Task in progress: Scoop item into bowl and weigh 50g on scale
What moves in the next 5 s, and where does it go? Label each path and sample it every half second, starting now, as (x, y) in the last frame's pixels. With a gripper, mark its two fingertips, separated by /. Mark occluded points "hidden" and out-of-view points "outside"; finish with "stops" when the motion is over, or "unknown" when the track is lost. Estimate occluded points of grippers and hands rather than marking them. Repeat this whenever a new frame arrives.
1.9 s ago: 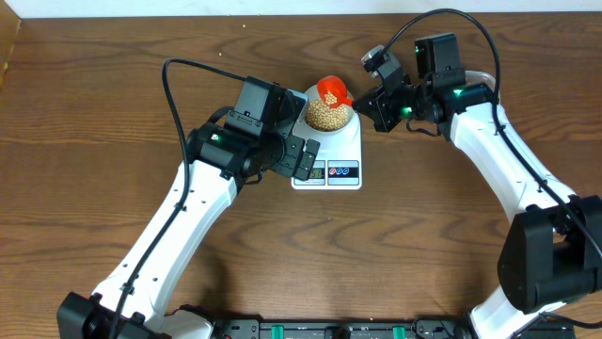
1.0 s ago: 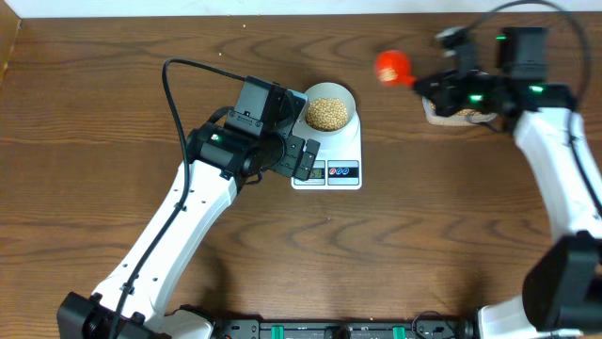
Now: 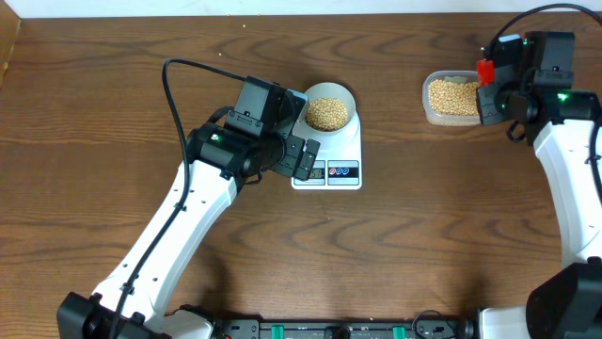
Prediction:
red plastic scoop: (487, 74) (457, 63) (369, 73) (343, 89) (342, 94) (337, 98) (335, 100) stops
robot's right gripper: (491, 94)/(491, 94) (471, 82)/(471, 82) (378, 91)/(378, 91) (360, 102)/(360, 102) (359, 104)/(359, 104) (349, 111)/(349, 111) stops

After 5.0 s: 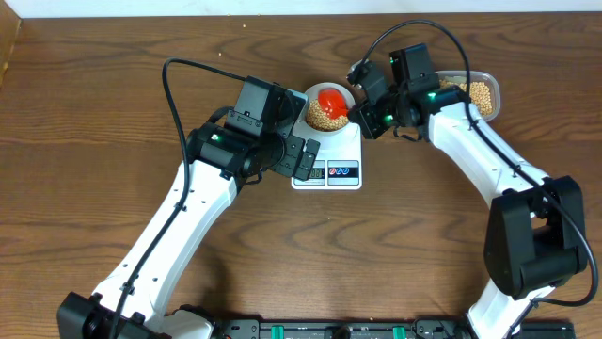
red plastic scoop: (336, 105) (339, 99) (341, 92) (343, 86) (344, 87) (336, 94) (338, 95) (337, 100) (334, 105) (329, 107) (327, 108)
robot's right gripper: (350, 115)/(350, 115) (356, 109)/(356, 109) (358, 100)/(358, 100) (364, 98)/(364, 98) (367, 98)/(367, 98) (354, 105)/(354, 105) (355, 107)/(355, 107) (355, 111)/(355, 111) (350, 116)/(350, 116) (344, 119)/(344, 119) (340, 120)/(340, 120)

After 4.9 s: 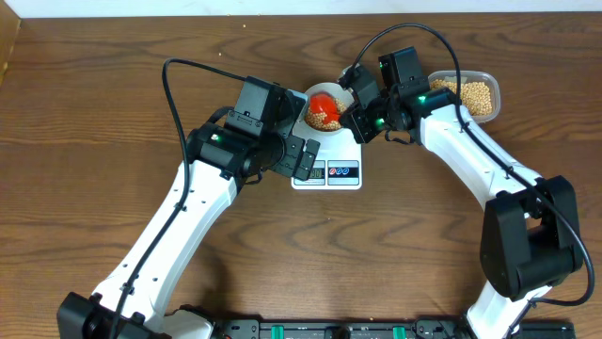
red plastic scoop: (326, 109) (330, 105) (333, 98) (334, 97) (335, 98) (332, 102) (332, 100) stops
robot's right gripper: (341, 120)/(341, 120) (347, 116)/(347, 116) (352, 107)/(352, 107) (354, 106)/(354, 106) (356, 107)/(356, 107) (352, 112)/(352, 112) (351, 110)/(351, 110) stops

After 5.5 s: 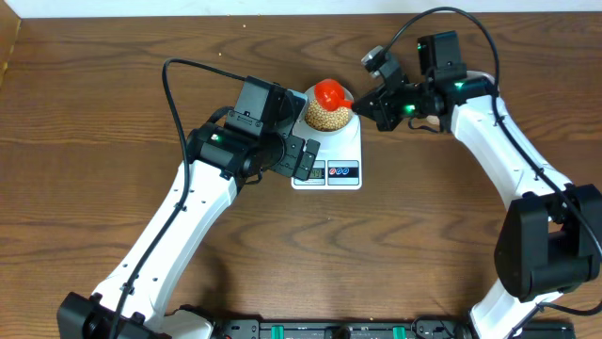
red plastic scoop: (333, 96) (339, 93) (338, 95) (336, 96) (337, 96) (340, 95) (335, 100) (328, 104) (325, 106) (325, 106) (333, 98)
robot's right gripper: (355, 106)/(355, 106) (359, 104)/(359, 104) (356, 105)/(356, 105) (354, 103)/(354, 103) (354, 106)/(354, 106) (355, 105)/(355, 105) (351, 110)/(351, 110) (343, 114)/(343, 114) (340, 115)/(340, 115) (338, 116)/(338, 116) (356, 106)/(356, 106)

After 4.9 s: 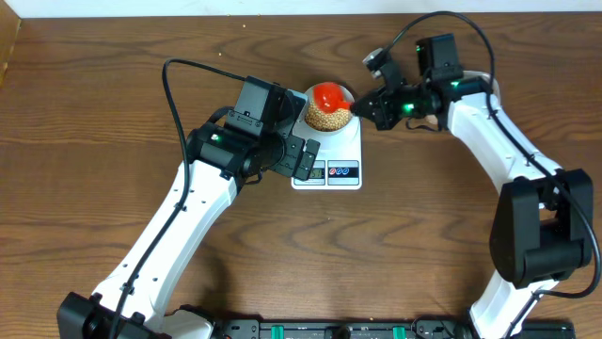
robot's right gripper: (353, 107)/(353, 107) (359, 104)/(359, 104) (346, 112)/(346, 112) (342, 115)/(342, 115) (337, 120)/(337, 120) (342, 116)/(342, 116) (352, 110)/(352, 110) stops

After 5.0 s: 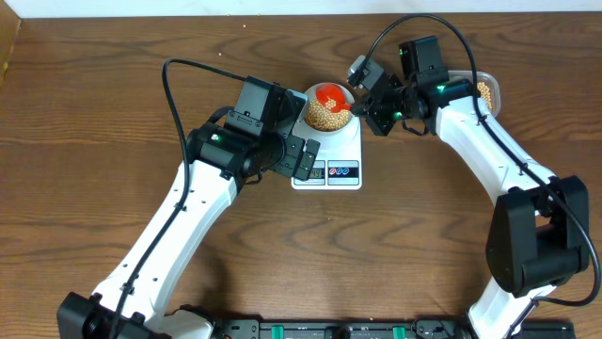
robot's right gripper: (353, 109)/(353, 109) (352, 107)/(352, 107) (352, 107)/(352, 107) (352, 106)/(352, 106) (352, 104)/(352, 104) (345, 109)/(345, 109) (353, 104)/(353, 104) (351, 106)/(351, 106) (351, 106)/(351, 106) (345, 114)/(345, 114) (339, 117)/(339, 117)

